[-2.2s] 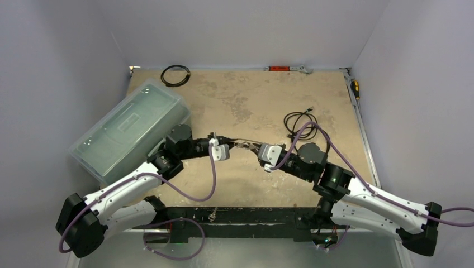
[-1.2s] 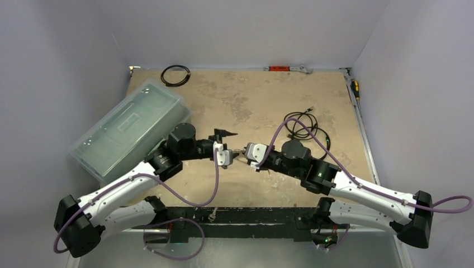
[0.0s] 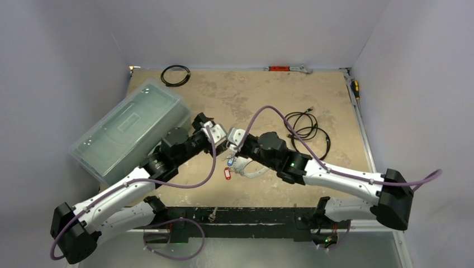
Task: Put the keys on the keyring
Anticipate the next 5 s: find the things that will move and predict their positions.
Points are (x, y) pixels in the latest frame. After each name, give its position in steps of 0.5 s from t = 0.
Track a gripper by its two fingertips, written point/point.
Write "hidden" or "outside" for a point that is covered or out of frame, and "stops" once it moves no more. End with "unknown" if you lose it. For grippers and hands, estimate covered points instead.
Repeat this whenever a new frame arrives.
large metal keyring with tagged keys: (252, 164) (252, 163) (252, 163) (252, 163) (252, 164) (253, 165) (250, 162) (241, 149) (242, 150) stops
robot's left gripper: (215, 119)/(229, 139) (212, 113)/(230, 128) (215, 116)/(232, 130) (215, 116)/(232, 130) (215, 116)/(232, 130) (215, 116)/(231, 129) (224, 117)/(236, 133) (225, 116)/(233, 135) (232, 126)/(235, 139) (241, 133)/(241, 139) (243, 136)/(243, 143)
robot's right gripper: (230, 137)/(230, 137) (246, 140)/(260, 135) (242, 145)/(248, 142) (246, 149)/(250, 145) (247, 150)/(249, 148) (250, 150)/(250, 150) (250, 145)/(250, 145) (247, 136)/(247, 136) (248, 135)/(248, 135) (245, 139)/(245, 139) (244, 140)/(244, 140)

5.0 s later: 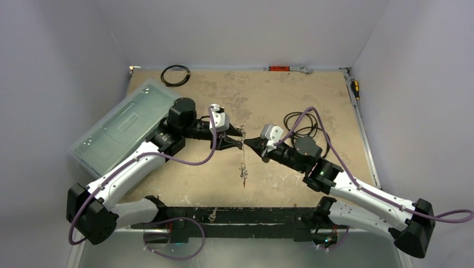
robot's right gripper: (244, 140)/(244, 140) (244, 140)/(244, 140) (244, 140)/(244, 140) (243, 142)/(244, 141) (246, 143)/(253, 132) (243, 145)/(246, 139) (253, 136)/(256, 131) (244, 147)/(246, 141) (241, 145)/(242, 141) (241, 141)/(242, 138) (241, 138)/(241, 138)

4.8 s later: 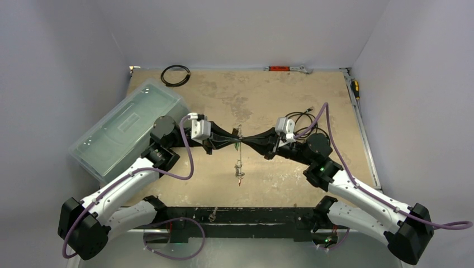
large metal keyring with tagged keys: (239, 151) (242, 151) (241, 141) (244, 149) (246, 150) (249, 150) (249, 149) (247, 149) (247, 149) (245, 147) (240, 143)
robot's left gripper: (241, 139)/(241, 140) (239, 132)/(240, 145) (235, 122)/(238, 135) (240, 129)/(241, 137) (242, 130)/(243, 138) (244, 130)/(244, 136) (244, 133)/(244, 139) (243, 136)/(243, 142) (246, 135)/(246, 137) (245, 135)/(245, 136) (238, 132)/(239, 133)
robot's right gripper: (242, 139)/(242, 139) (242, 136)/(242, 136) (242, 129)/(242, 129) (246, 136)/(246, 136) (247, 135)/(247, 135) (249, 134)/(249, 134) (247, 133)/(247, 133) (246, 134)/(246, 134) (245, 134)/(245, 134) (245, 135)/(250, 124) (251, 128)/(257, 115)

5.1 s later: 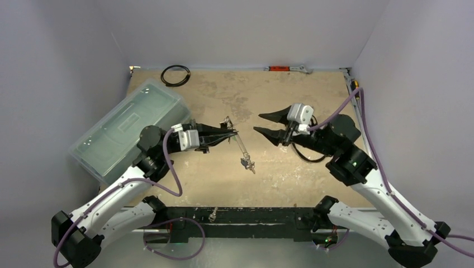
large metal keyring with tagged keys: (238, 142) (237, 144) (238, 141) (236, 142) (236, 142) (233, 143) (230, 141) (228, 139) (228, 139) (230, 142) (233, 145)
robot's left gripper: (236, 130)/(236, 132) (232, 131)/(232, 133) (232, 128)/(233, 129) (231, 127)/(232, 128) (231, 128)/(232, 129) (233, 127)/(233, 129) (232, 124)/(232, 125) (230, 122)/(231, 123) (230, 124)/(230, 125) (231, 126)/(232, 127) (234, 128)/(235, 129)
robot's right gripper: (254, 126)/(258, 115) (243, 136)/(243, 127) (235, 132)/(235, 124) (242, 130)/(244, 116) (238, 130)/(238, 121) (234, 130)/(234, 122) (234, 129)/(234, 123) (232, 126)/(232, 122) (231, 129)/(230, 123) (232, 131)/(232, 124) (234, 131)/(233, 128)

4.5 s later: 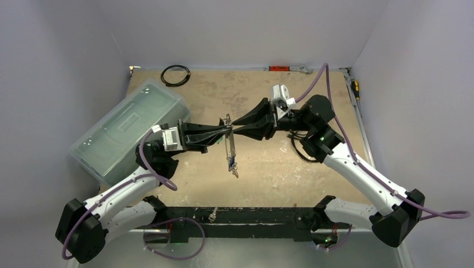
large metal keyring with tagged keys: (230, 143) (234, 145) (231, 146) (223, 148) (229, 153) (227, 173) (234, 185) (239, 192) (239, 180) (240, 155) (241, 153)
robot's left gripper: (231, 126)/(232, 127) (234, 128)/(235, 129) (234, 118)/(237, 131) (236, 121)/(241, 141) (228, 119)/(236, 142) (221, 113)/(231, 133) (210, 116)/(225, 127) (204, 128)/(221, 139) (195, 123)/(214, 132) (186, 119)/(207, 127) (185, 119)/(205, 126)
robot's right gripper: (232, 131)/(232, 124) (234, 131)/(233, 128) (233, 128)/(233, 128) (227, 132)/(227, 132) (232, 130)/(232, 130) (236, 124)/(236, 124) (241, 136)/(247, 131) (233, 181)/(242, 171) (224, 182)/(235, 175) (230, 154)/(240, 146) (229, 142)/(236, 136)

